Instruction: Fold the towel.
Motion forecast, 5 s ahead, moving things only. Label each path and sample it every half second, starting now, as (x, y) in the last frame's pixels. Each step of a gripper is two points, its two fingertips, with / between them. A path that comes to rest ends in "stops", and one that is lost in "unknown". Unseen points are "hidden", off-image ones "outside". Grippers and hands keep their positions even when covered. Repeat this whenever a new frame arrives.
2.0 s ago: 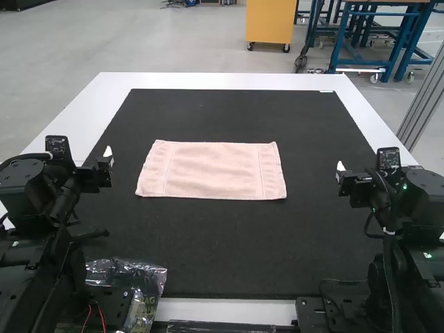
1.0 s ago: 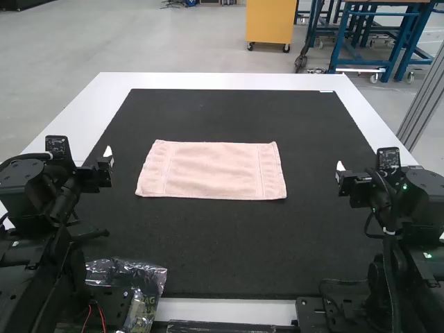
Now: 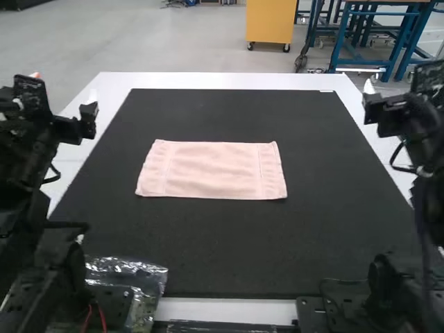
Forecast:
robot's left gripper: (39, 84)/(91, 93) (89, 116)/(122, 115) (108, 145)/(137, 144) (119, 154)/(145, 154) (124, 150)/(148, 150) (130, 145)/(153, 147) (133, 151)/(156, 153) (142, 152)/(150, 153) (150, 152)/(150, 152) (147, 144)/(147, 144) (140, 142)/(140, 142)
robot's right gripper: (369, 89)/(422, 76) (324, 137)/(355, 138) (316, 133)/(345, 134) (289, 152)/(315, 151) (281, 152)/(305, 151) (265, 154)/(287, 152) (263, 157)/(285, 154) (272, 157)/(276, 156) (274, 155)/(274, 155) (277, 145)/(277, 145) (282, 144)/(282, 144)

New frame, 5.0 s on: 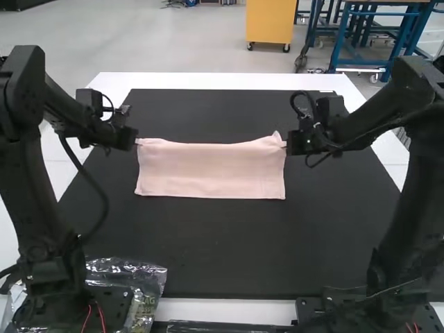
pink towel: (211, 169) (211, 176) (211, 181) (211, 184) (211, 184) (211, 184) (214, 183) (225, 181) (212, 180) (201, 180) (193, 180)
robot's left gripper: (140, 142)/(140, 142) (137, 153)/(137, 153) (137, 174)/(137, 174) (116, 175)/(141, 181) (102, 161)/(127, 163) (102, 161)/(127, 161) (103, 161)/(128, 161) (102, 159)/(128, 159) (101, 153)/(127, 155) (97, 157)/(123, 159) (87, 163)/(113, 164)
robot's right gripper: (282, 144)/(282, 144) (286, 159)/(286, 159) (287, 178)/(287, 178) (273, 192)/(293, 190) (274, 179)/(295, 177) (268, 186)/(289, 183) (279, 185)/(279, 185) (293, 169)/(293, 169) (248, 161)/(248, 161) (211, 165)/(211, 165) (189, 166)/(189, 166)

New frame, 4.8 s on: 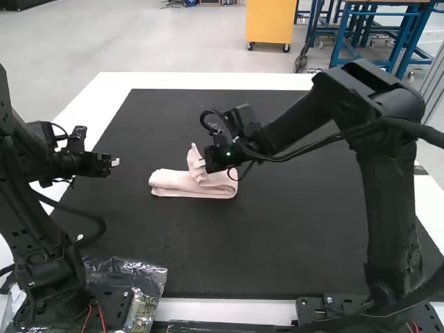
pink towel: (196, 180) (190, 180) stops
robot's left gripper: (90, 160)/(116, 161) (90, 169)/(116, 170) (84, 171)/(110, 171) (73, 179)/(100, 179) (80, 177)/(106, 178) (83, 176)/(109, 177) (85, 159)/(111, 160) (107, 76)/(134, 77) (110, 22)/(145, 22) (62, 43)/(104, 45) (40, 60)/(88, 65)
robot's right gripper: (196, 166)/(196, 166) (179, 169)/(179, 169) (148, 168)/(163, 164) (153, 155)/(153, 155) (165, 166)/(165, 166) (170, 176)/(170, 176) (174, 161)/(174, 161) (205, 47)/(219, 49) outside outside (438, 22)/outside

